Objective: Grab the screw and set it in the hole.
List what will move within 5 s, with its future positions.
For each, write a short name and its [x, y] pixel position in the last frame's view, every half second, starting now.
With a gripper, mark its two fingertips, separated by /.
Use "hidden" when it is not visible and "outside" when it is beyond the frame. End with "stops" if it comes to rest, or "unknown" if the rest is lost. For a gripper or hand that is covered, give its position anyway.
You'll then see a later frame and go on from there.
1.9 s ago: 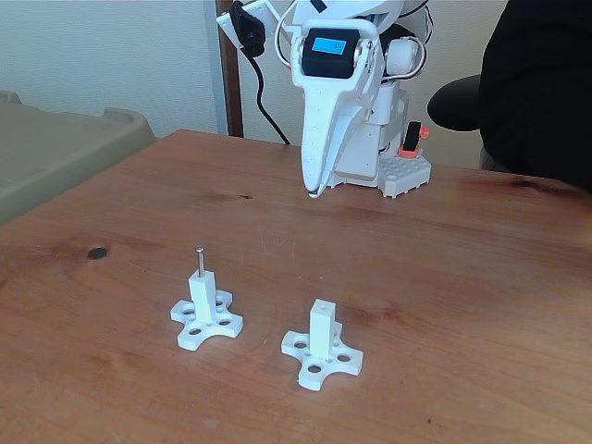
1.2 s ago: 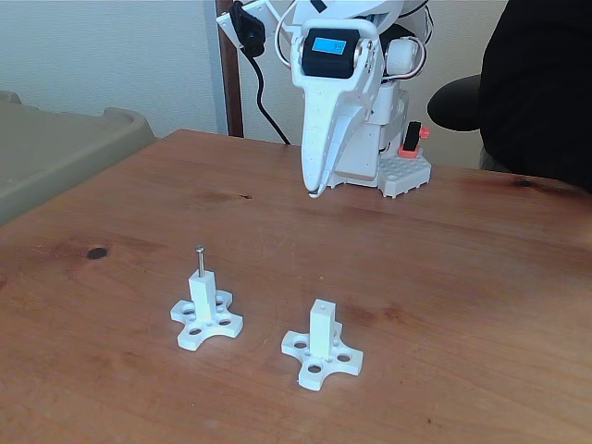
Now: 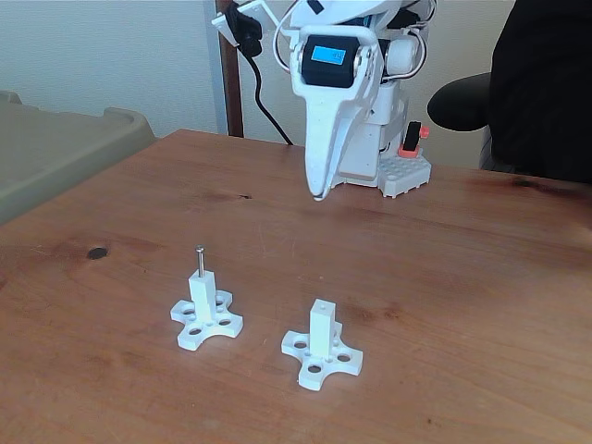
gripper: [318, 198]/[318, 198] [313, 177]/[313, 177] [302, 146]/[302, 146] [270, 163]/[270, 163] [221, 190]/[221, 190] [209, 206]/[188, 211] [211, 223]/[190, 231] [211, 230]/[191, 239] [208, 239]/[187, 249] [210, 249]/[189, 259] [206, 259]/[185, 270]

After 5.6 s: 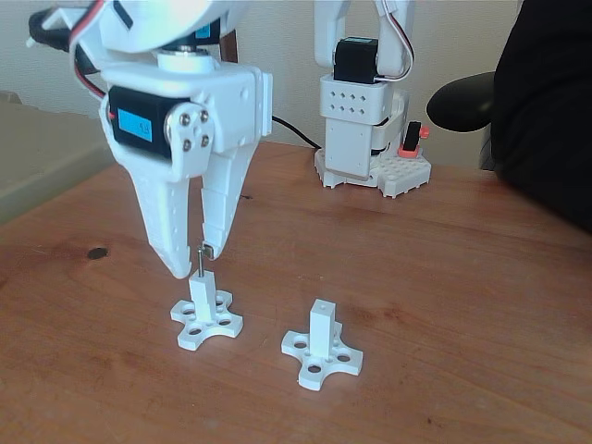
metal screw: [201, 263] [201, 263] [201, 263] [201, 263] [201, 263] [201, 263] [201, 263] [192, 262] [213, 256] [257, 246] [296, 242]
gripper: [208, 261]/[187, 273] [205, 263]/[184, 275] [202, 262]/[186, 271] [202, 262]/[187, 270] [206, 263]/[192, 271] [207, 264]/[198, 270] [204, 265]/[201, 266] [197, 267]/[195, 268] [188, 254]/[185, 255] [243, 243]/[241, 245] [300, 240]/[298, 241]

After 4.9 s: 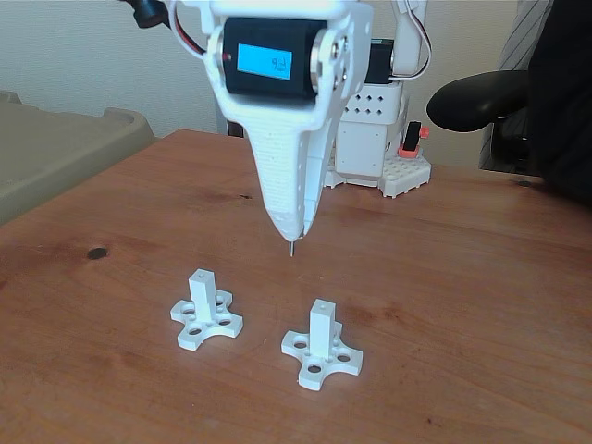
metal screw: [292, 239] [308, 255] [322, 270] [325, 279] [327, 288] [326, 290] [320, 290] [321, 290] stops
gripper: [286, 237]/[285, 238] [327, 260]/[326, 262] [326, 270]/[325, 271] [327, 284]/[326, 286] [334, 291]/[333, 293] [333, 295]/[332, 297] [330, 294]/[329, 296] [325, 294]/[323, 295] [327, 298]/[326, 299] [328, 296]/[327, 297] [333, 293]/[332, 295]

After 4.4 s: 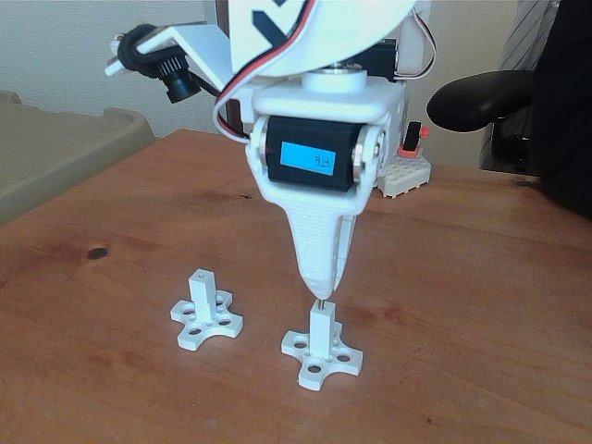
gripper: [328, 296]/[327, 297] [333, 293]/[332, 295] [332, 300]/[331, 302] [326, 295]/[319, 308] [320, 288]/[312, 303] [294, 289]/[283, 304] [267, 253]/[267, 253] [286, 178]/[286, 178] [309, 202]/[309, 202] [305, 202]/[305, 202] [300, 197]/[300, 197]

